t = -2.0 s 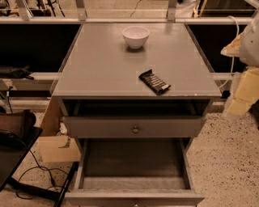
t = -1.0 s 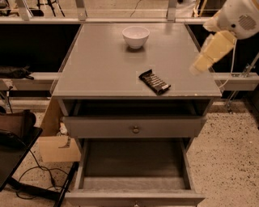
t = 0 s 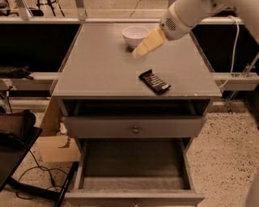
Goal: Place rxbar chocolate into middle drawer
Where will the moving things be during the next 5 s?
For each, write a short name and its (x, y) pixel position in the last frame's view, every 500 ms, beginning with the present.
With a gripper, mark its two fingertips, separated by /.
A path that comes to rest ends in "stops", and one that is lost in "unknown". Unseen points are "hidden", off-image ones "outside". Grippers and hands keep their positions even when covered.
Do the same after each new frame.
black rxbar chocolate bar: (155, 82) (155, 82) (155, 82) (155, 82) (155, 82) (155, 82) (155, 82) (154, 82) (153, 83) (153, 83) (160, 81)
robot gripper with yellow fingers: (135, 56)/(145, 46) (135, 69)/(146, 59) (138, 86)/(152, 74) (138, 84)/(152, 73) (137, 82)/(151, 71) (136, 85)/(151, 73) (136, 88)/(151, 76) (139, 88)/(152, 78) (144, 84)/(148, 80) (144, 84)/(148, 80) (151, 81)/(154, 77)

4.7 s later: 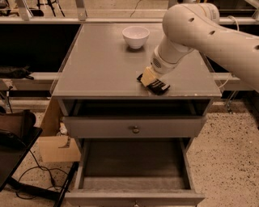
black rxbar chocolate bar: (153, 83) (163, 80) (184, 84) (201, 100) (199, 130) (189, 139) (179, 148) (170, 159) (163, 166) (157, 172) (156, 174)
robot gripper with yellow fingers: (144, 84)/(148, 80) (154, 79)/(157, 75) (174, 83)/(177, 78) (191, 98)/(193, 92) (190, 127)/(191, 123) (180, 136)/(183, 132) (171, 146)/(174, 142) (162, 156)/(165, 152) (156, 162)/(159, 159) (151, 167)/(154, 164) (150, 169)/(153, 166)

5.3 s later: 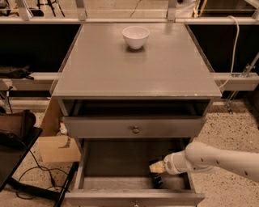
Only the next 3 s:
black rxbar chocolate bar: (156, 174) (154, 174) (150, 173) stops
robot gripper with yellow fingers: (150, 169)/(153, 166) (148, 170)/(154, 165) (142, 172)/(157, 163) (144, 173)/(159, 164) (149, 177)/(162, 167) (158, 181)/(167, 169) (168, 179)/(176, 167)

